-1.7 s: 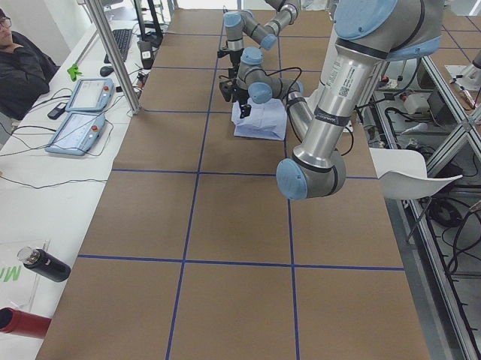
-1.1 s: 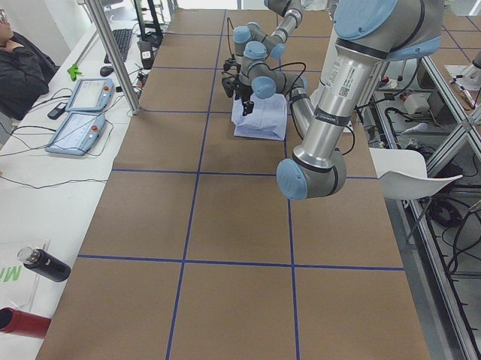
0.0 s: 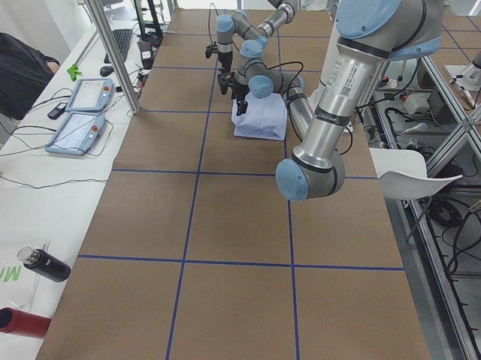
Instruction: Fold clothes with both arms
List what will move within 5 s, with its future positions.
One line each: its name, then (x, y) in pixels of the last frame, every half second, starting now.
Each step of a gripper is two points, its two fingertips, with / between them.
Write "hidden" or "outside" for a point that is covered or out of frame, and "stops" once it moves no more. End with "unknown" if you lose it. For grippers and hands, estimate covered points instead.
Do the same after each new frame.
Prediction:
robot's left gripper: (238, 115)/(233, 100) (214, 122)/(215, 107) (185, 144)/(191, 128) (150, 180)/(164, 164) (141, 217)/(157, 196) (151, 237)/(167, 214) (173, 272)/(187, 247) (193, 261)/(201, 235) (206, 260)/(213, 234) (208, 270)/(215, 243) (208, 269)/(214, 242)
robot's right gripper: (225, 84)/(229, 75) (213, 59)/(215, 51) (212, 33)/(212, 27) (217, 17)/(215, 11) (227, 10)/(224, 4) (234, 7)/(232, 2) (238, 6)/outside (237, 6)/outside (238, 7)/(237, 1) (239, 8)/(238, 2) (243, 9)/(241, 3)

